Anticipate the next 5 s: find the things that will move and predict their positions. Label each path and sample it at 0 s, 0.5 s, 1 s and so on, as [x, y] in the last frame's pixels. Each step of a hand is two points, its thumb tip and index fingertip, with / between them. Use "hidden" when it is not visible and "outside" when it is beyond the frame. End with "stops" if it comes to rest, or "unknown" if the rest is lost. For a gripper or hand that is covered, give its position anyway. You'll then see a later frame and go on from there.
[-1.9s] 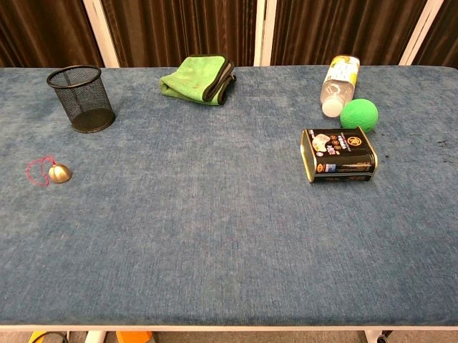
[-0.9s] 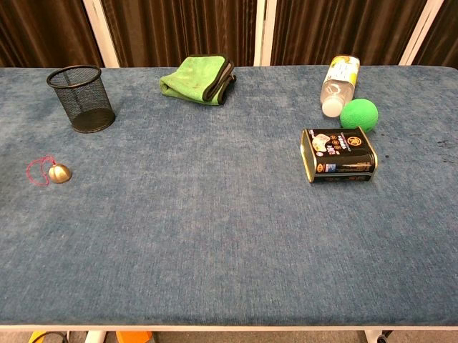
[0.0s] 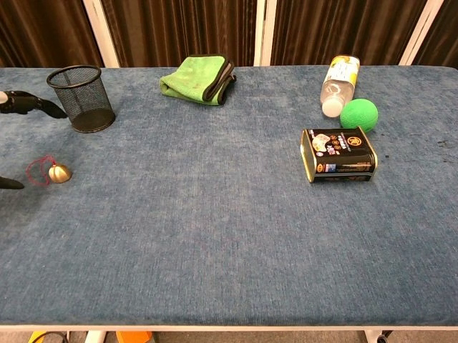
small brass bell with red cord: [59, 172] [59, 172] [59, 172] [59, 172] [59, 172] [60, 172] [60, 172] [60, 172] [59, 172] [51, 159] [35, 98]
left robot hand: [23, 186]/[65, 116] [34, 182]/[58, 137] [46, 178]/[62, 146] [52, 174]/[64, 151] [54, 170]/[62, 153] [56, 169]/[61, 156] [57, 168]/[59, 158] [58, 166]/[57, 160] [57, 166]/[54, 161] [49, 152]/[46, 146] [30, 87]/[25, 81]

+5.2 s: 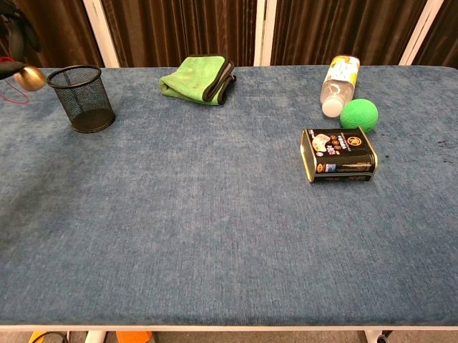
small brass bell with red cord: [29, 78] [49, 73] [33, 96] [40, 97] [44, 98] [43, 102] [40, 112] [58, 154] [77, 172] [82, 174] [80, 174]
left robot hand: [24, 66]/[18, 59] [40, 58]/[35, 53] [30, 83]/[25, 78] [36, 85]/[31, 80] [41, 85]/[35, 81] [40, 89]/[34, 84] [40, 101]/[34, 96] [57, 147]/[53, 142] [78, 165]/[74, 161] [79, 170]/[78, 165] [67, 166]/[78, 142]

